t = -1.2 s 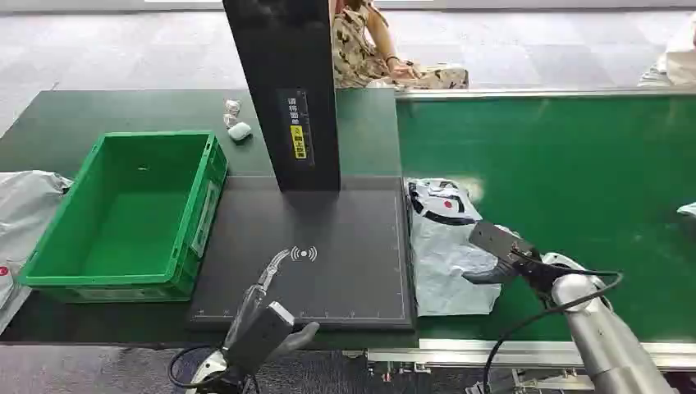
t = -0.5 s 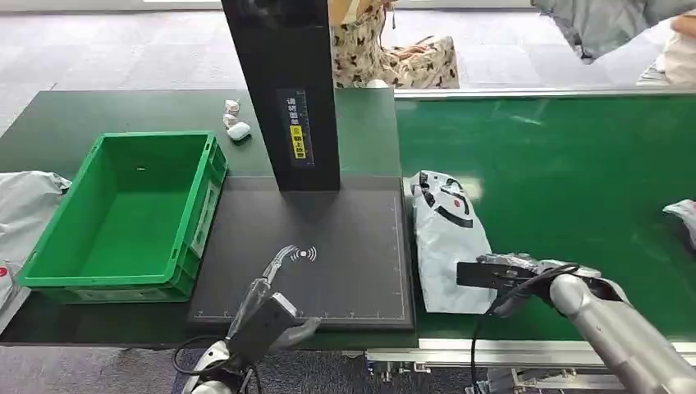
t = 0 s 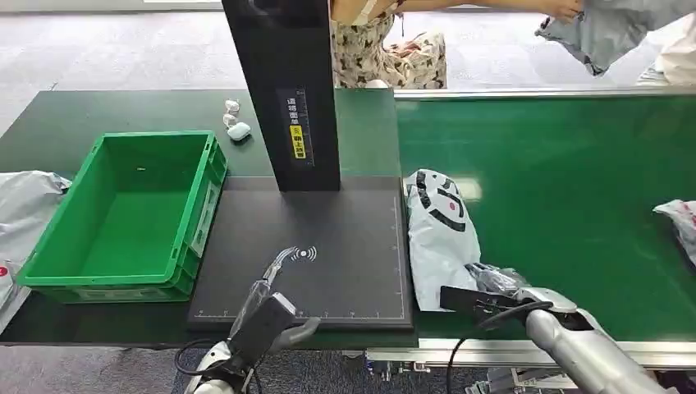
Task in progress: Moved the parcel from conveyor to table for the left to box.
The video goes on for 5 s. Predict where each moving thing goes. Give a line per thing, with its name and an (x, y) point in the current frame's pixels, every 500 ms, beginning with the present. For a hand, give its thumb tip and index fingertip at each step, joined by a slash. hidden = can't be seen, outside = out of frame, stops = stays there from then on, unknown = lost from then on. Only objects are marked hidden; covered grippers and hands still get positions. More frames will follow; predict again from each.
white parcel with black logo: (444, 243) (434, 245) (433, 257) (442, 226) (390, 236) (338, 245) (294, 256) (282, 274) (269, 292) stops
white parcel with red print: (687, 234) (684, 238) (681, 243) (676, 248) (672, 253) (667, 257) (662, 262) (657, 263) (651, 265) (655, 259) (651, 257)
left robot hand: (318, 320)/(296, 249) (319, 320)/(295, 249) (321, 320)/(296, 250) (318, 324)/(293, 253) (251, 307)/(191, 260) (184, 289)/(90, 267) (141, 278)/(28, 267) (193, 290)/(124, 243) (245, 301)/(220, 218) (279, 372)/(285, 291) (273, 384)/(301, 317)
right robot hand: (455, 297)/(467, 266) (437, 304)/(449, 274) (431, 311)/(444, 291) (451, 290)/(468, 269) (410, 296)/(426, 273) (369, 302)/(384, 278) (341, 305)/(356, 277) (363, 294)/(388, 253) (386, 283)/(419, 228) (403, 270)/(441, 212) (414, 273)/(455, 207)
human hand on the left: (580, 7)/(575, 19) (515, 41)/(507, 54) (436, 5)/(432, 19) (411, 14)/(408, 26) outside outside outside outside outside outside outside

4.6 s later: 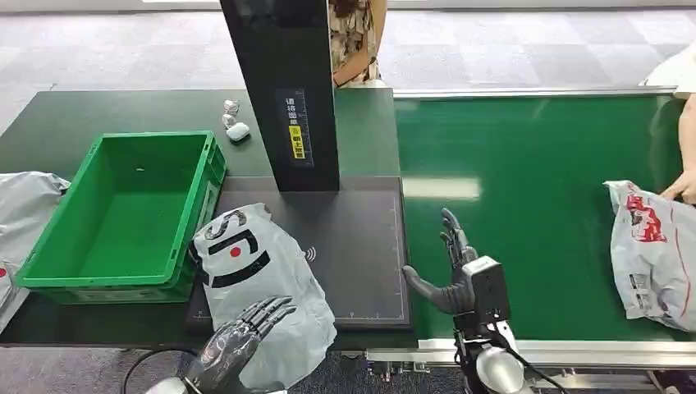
white parcel with black logo: (266, 296) (266, 296) (264, 290) (261, 283) (253, 275) (245, 268) (225, 249) (187, 213) (149, 178) (137, 174) (145, 173)
white parcel with red print: (656, 257) (650, 257) (670, 255) (689, 253) (685, 258) (680, 263) (675, 266) (668, 266) (661, 267) (654, 267) (647, 267)
left robot hand: (278, 386)/(294, 308) (272, 383)/(302, 319) (271, 377)/(301, 316) (270, 370)/(299, 312) (268, 355)/(292, 306) (266, 339)/(284, 300) (249, 312)/(261, 277) (212, 267)/(214, 231) (175, 222)/(168, 184) (163, 201)/(156, 163) (165, 202)/(151, 164)
right robot hand: (406, 269)/(445, 210) (416, 274)/(458, 206) (423, 276)/(469, 200) (430, 279)/(480, 195) (432, 291)/(483, 203) (435, 304)/(486, 212) (435, 309)/(485, 215) (430, 303)/(477, 210) (424, 296)/(470, 205) (417, 283)/(460, 194) (410, 271)/(451, 184)
human hand on the right: (684, 199)/(661, 197) (680, 201)/(650, 195) (687, 198)/(671, 192) (694, 195)/(692, 189) outside outside outside outside outside outside outside

